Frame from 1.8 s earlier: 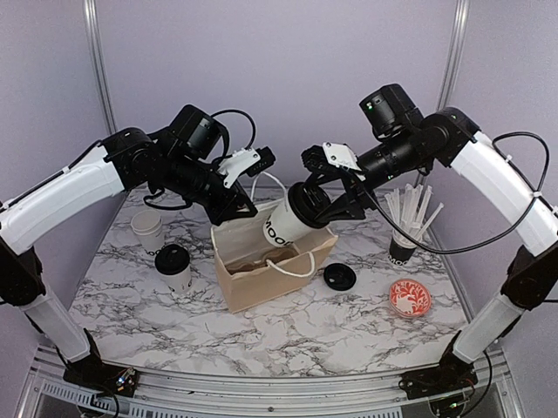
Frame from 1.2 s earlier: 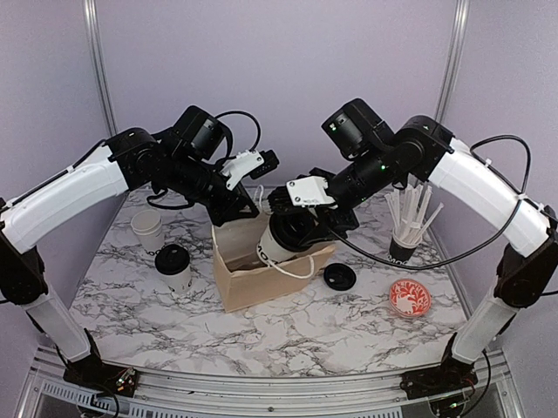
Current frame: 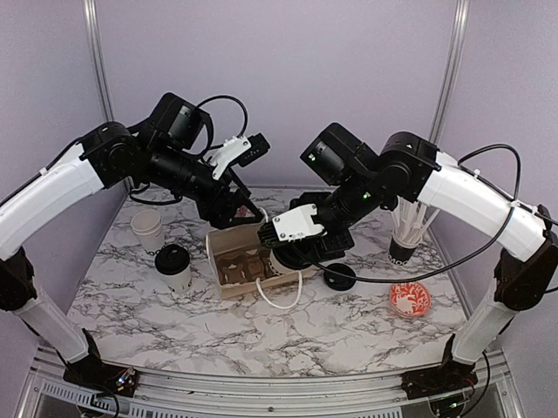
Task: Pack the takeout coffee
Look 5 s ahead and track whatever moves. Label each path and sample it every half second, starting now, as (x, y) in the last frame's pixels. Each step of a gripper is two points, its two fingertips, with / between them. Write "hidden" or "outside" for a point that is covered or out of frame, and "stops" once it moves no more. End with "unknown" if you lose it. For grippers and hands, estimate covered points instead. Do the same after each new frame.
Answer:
brown paper bag with white handles: (263, 258) (265, 259) (263, 260) (266, 263) (273, 275) (277, 275) (283, 283) (286, 290) (289, 296) stops
white coffee cup with black lid: (289, 256) (291, 252) (290, 251) (290, 255) (297, 267) (295, 271) (300, 277) (304, 283) stops
brown cardboard cup carrier: (258, 264) (257, 265) (256, 266) (258, 266) (263, 270) (261, 272) (268, 280) (273, 285) (277, 289) stops
robot's left gripper: (248, 197)/(261, 219) (217, 168)/(235, 190) (223, 204)/(242, 211) (238, 215)/(255, 222) (245, 234)/(262, 241) (253, 241)/(269, 248) (266, 251)/(280, 258) (268, 253)/(282, 261) stops
robot's right gripper: (302, 262)/(290, 229) (306, 260)/(296, 228) (303, 260)/(292, 227) (302, 262)/(291, 231) (313, 285)/(299, 256) (302, 279)/(289, 250) (308, 291)/(294, 261) (316, 303)/(302, 274) (313, 299)/(300, 270) (311, 298)/(298, 270) (309, 296)/(296, 269)

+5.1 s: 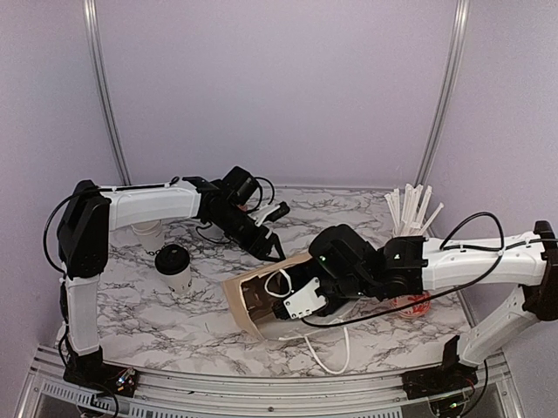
brown paper bag with white handles: (288, 294) (281, 281) (277, 288) (277, 292) (279, 291) (292, 280) (295, 241) (301, 255) (288, 264) (279, 271) (279, 271)
white coffee cup with black lid: (304, 286) (299, 282) (295, 290) (295, 293) (297, 293) (310, 282) (310, 246) hidden hidden (289, 270) (289, 270)
brown cardboard cup carrier: (276, 288) (271, 289) (274, 305) hidden hidden hidden (289, 251) hidden hidden (276, 284) (276, 284)
robot's left gripper: (269, 254)/(283, 262) (232, 211)/(248, 216) (224, 199)/(240, 203) (224, 199)/(240, 203) (223, 194)/(240, 198) (205, 159)/(221, 168) (168, 213)/(193, 224) (154, 235)/(179, 248) (151, 245)/(176, 259) (158, 249)/(182, 263) (160, 249)/(183, 261)
robot's right gripper: (308, 296)/(295, 269) (299, 291)/(286, 263) (299, 300)/(286, 275) (300, 305)/(289, 281) (303, 303)/(290, 275) (306, 286)/(291, 250) (312, 261)/(299, 228) (302, 253)/(288, 220) (288, 268)/(271, 235) (283, 274)/(267, 244) (284, 275)/(266, 242)

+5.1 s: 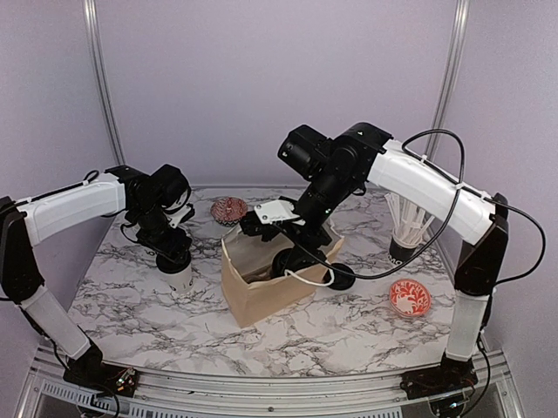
brown paper bag with white handles: (279, 271) (280, 273) (274, 284) (260, 286) (260, 286) (260, 286) (261, 285) (267, 283) (273, 277) (276, 270) (277, 268)
white coffee cup with black lid: (289, 270) (289, 272) (281, 282) (269, 285) (269, 285) (269, 285) (271, 285) (277, 285) (284, 282) hidden hidden
white coffee cup with black lid: (176, 268) (176, 268) (181, 267) (199, 261) (224, 263) (228, 253) hidden (222, 239) stops
brown cardboard cup carrier: (276, 284) (276, 284) (271, 295) (262, 301) (262, 301) (262, 301) (264, 302) (269, 303) hidden hidden hidden
robot's left gripper: (160, 249)/(183, 261) (160, 250)/(184, 262) (161, 250)/(184, 262) (164, 200)/(188, 208) (176, 206)/(200, 217) (216, 223)/(237, 240) (227, 233)/(257, 254) (251, 236)/(257, 240) (261, 225)/(261, 225) (264, 207)/(274, 219) (180, 181)/(204, 213)
robot's right gripper: (284, 276)/(265, 242) (289, 281)/(269, 251) (281, 255)/(271, 238) (281, 250)/(270, 230) (286, 219)/(278, 194) (288, 206)/(289, 183) (298, 208)/(301, 186) (310, 201)/(314, 180) (318, 198)/(323, 176) stops

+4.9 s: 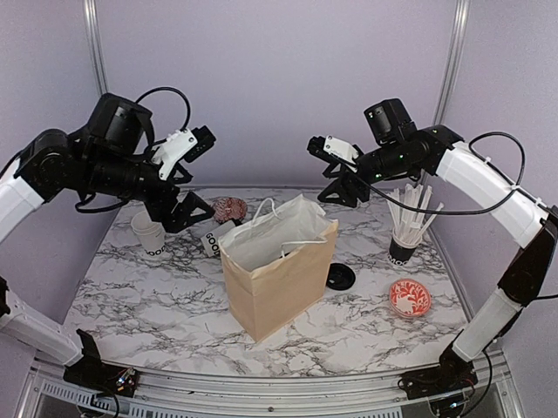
white coffee cup with black lid: (222, 239) (222, 239) (222, 239) (222, 239) (216, 237) (210, 173) (218, 155) (233, 168) (243, 177) (246, 180) (258, 178)
robot's left gripper: (192, 181)/(215, 214) (187, 224)/(208, 248) (205, 226)/(223, 247) (207, 235)/(222, 252) (201, 240)/(215, 254) (186, 160)/(203, 174) (209, 163)/(219, 181) (228, 184)/(236, 205) (230, 182)/(239, 204) (234, 185)/(243, 207) (228, 181)/(243, 210)
robot's right gripper: (320, 198)/(326, 176) (327, 202)/(334, 167) (328, 206)/(333, 171) (325, 209)/(329, 176) (325, 209)/(328, 177) (319, 176)/(323, 143) (278, 158)/(275, 133) (266, 163)/(258, 134) (265, 165)/(256, 139) (263, 168)/(253, 144) (263, 170)/(255, 148)

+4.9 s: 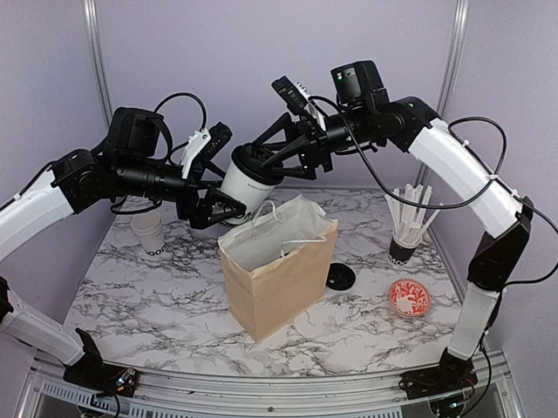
brown paper bag with white handles: (277, 268) (277, 268) (277, 268) (277, 268) (272, 264) (264, 258) stops
white coffee cup with black lid: (249, 183) (310, 146) (366, 267) (310, 321) (266, 336) (232, 321) (231, 334) stops
robot's left gripper: (231, 182)/(244, 210) (201, 157)/(225, 183) (193, 145)/(226, 166) (179, 144)/(214, 162) (158, 165)/(192, 184) (145, 181)/(177, 203) (147, 201)/(175, 225) (160, 252)/(176, 279) (209, 297)/(215, 337) (223, 304)/(227, 343) (225, 307)/(228, 343)
robot's right gripper: (262, 170)/(255, 148) (344, 143)/(328, 105) (405, 272)/(377, 229) (332, 345)/(304, 312) (267, 348)/(252, 320) (232, 330)/(222, 303) (231, 347)/(217, 311) (262, 336)/(231, 290) (347, 248)/(323, 200) (367, 243)/(350, 195) (366, 243)/(349, 195)

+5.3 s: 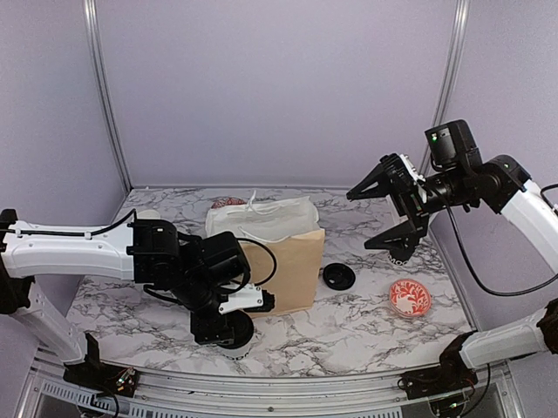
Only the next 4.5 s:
brown paper bag with white handles: (266, 258) (266, 258) (266, 258) (266, 258) (267, 259) (268, 260) (269, 266) (270, 271) (270, 274) (261, 281)
white coffee cup with black lid: hidden hidden hidden hidden hidden (291, 275) (289, 282) (286, 288) (285, 292) (281, 295)
white coffee cup with black lid: (235, 334) (237, 334) (210, 304) (202, 271) (201, 239) (203, 214) (215, 226) (227, 237) (232, 246) (225, 263)
robot's left gripper: (228, 312)/(230, 344) (230, 313)/(232, 343) (196, 278)/(201, 311) (154, 260)/(163, 290) (134, 207)/(147, 236) (181, 192)/(195, 226) (216, 209)/(227, 244) (217, 212)/(228, 248) (217, 218)/(227, 252) (208, 241)/(217, 275)
robot's right gripper: (365, 244)/(348, 197) (358, 239)/(344, 196) (305, 188)/(305, 162) (265, 220)/(262, 194) (258, 212)/(258, 212) (268, 207)/(268, 206) (270, 222)/(269, 222) (271, 219)/(270, 217) (279, 218)/(273, 203) (289, 232)/(292, 219)

